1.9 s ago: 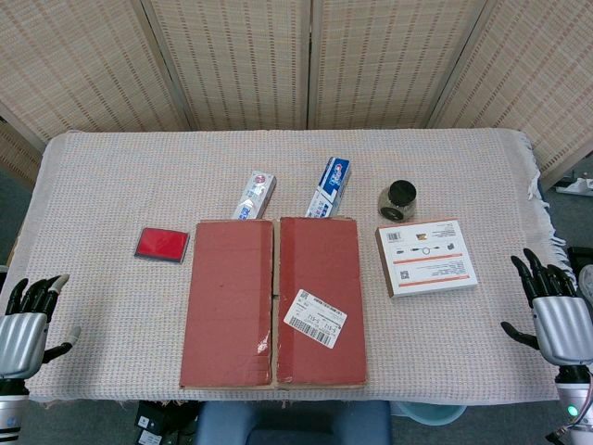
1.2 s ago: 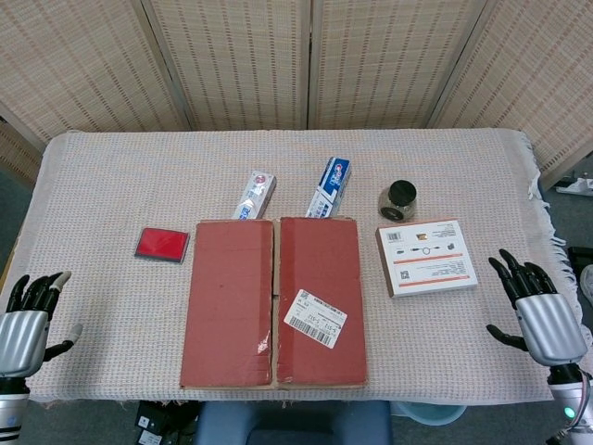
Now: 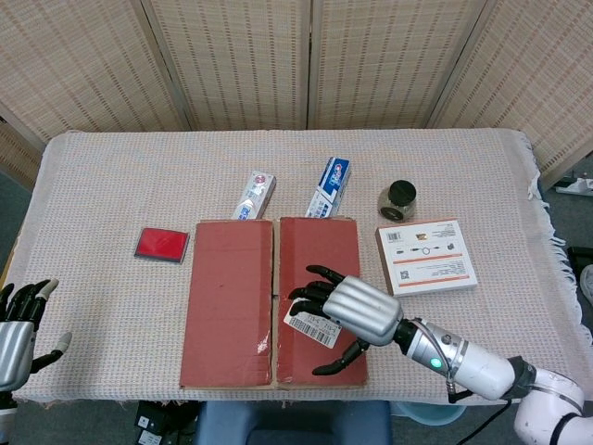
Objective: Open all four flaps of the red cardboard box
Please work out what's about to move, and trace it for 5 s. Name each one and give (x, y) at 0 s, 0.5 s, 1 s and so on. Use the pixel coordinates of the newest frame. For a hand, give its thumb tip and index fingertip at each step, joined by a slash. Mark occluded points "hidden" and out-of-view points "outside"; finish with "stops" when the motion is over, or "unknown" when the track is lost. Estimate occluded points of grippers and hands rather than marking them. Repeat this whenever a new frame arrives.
red cardboard box: (275, 304) (275, 304) (275, 304) (275, 304) (276, 303) (281, 302) (295, 303) stops
left robot hand: (69, 334)/(57, 280) (65, 336)/(52, 284) (64, 335)/(51, 284) (64, 334)/(50, 282) (65, 329)/(51, 276) (72, 322)/(60, 269) (100, 314)/(96, 259) (164, 324)/(172, 264) (228, 360)/(257, 299) (257, 374)/(283, 319) (264, 372)/(277, 321)
right robot hand: (313, 372)/(290, 312) (274, 370)/(256, 318) (268, 370)/(259, 324) (274, 371)/(278, 329) (294, 365)/(299, 320) (335, 357)/(340, 310) (391, 346)/(397, 303) (425, 337)/(433, 300) (429, 336)/(437, 300) (436, 331)/(444, 299) (439, 328)/(447, 299)

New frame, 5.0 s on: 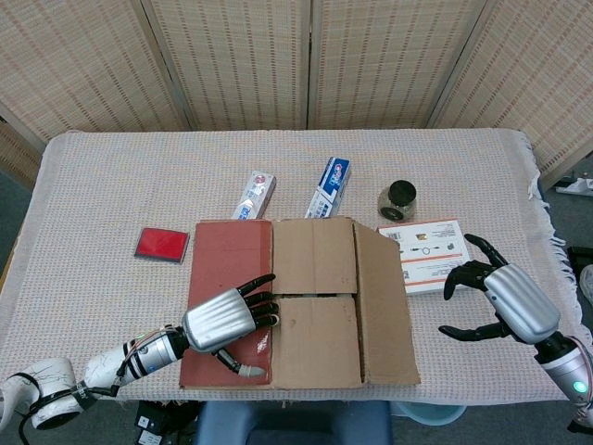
red cardboard box: (297, 305) (289, 304) (289, 303) (274, 301) (253, 301) (271, 305) (271, 305) (271, 305) (271, 305) (271, 305) (271, 290)
left robot hand: (264, 372)/(277, 321) (255, 370)/(265, 318) (223, 359)/(232, 301) (173, 322)/(177, 272) (142, 289)/(140, 245) (158, 291)/(155, 232) (161, 300)/(162, 238) (161, 304)/(162, 242) (161, 304)/(162, 241) (159, 303)/(161, 240) (158, 308)/(161, 245)
right robot hand: (439, 328)/(447, 299) (443, 326)/(449, 297) (444, 324)/(450, 295) (444, 325)/(450, 294) (429, 328)/(432, 291) (381, 327)/(366, 263) (339, 316)/(312, 250) (320, 303)/(293, 243) (315, 289)/(292, 228) (327, 257)/(304, 192) (344, 205)/(327, 138)

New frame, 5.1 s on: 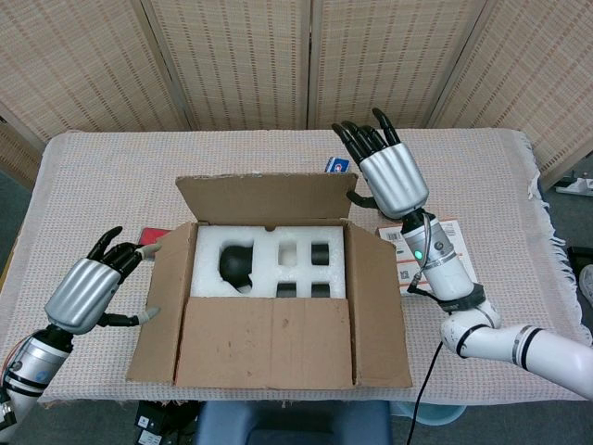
red cardboard box: (271, 286) (271, 291) (271, 296) (271, 296) (271, 296) (271, 296) (271, 296) (271, 299) (270, 305) (269, 319) (269, 322)
left robot hand: (158, 310)/(161, 246) (157, 308)/(158, 245) (164, 308)/(166, 245) (167, 309)/(169, 246) (168, 309)/(170, 247) (166, 310)/(167, 248) (165, 307)/(166, 245) (163, 304)/(163, 241) (158, 302)/(159, 239) (155, 301)/(153, 237) (146, 294)/(142, 233)
right robot hand: (347, 194)/(333, 126) (355, 186)/(340, 117) (358, 271)/(340, 198) (345, 318)/(325, 264) (332, 333)/(314, 285) (323, 338)/(305, 293) (332, 324)/(312, 294) (397, 361)/(328, 351) (422, 403)/(335, 396) (427, 417)/(335, 400) (407, 379)/(352, 322)

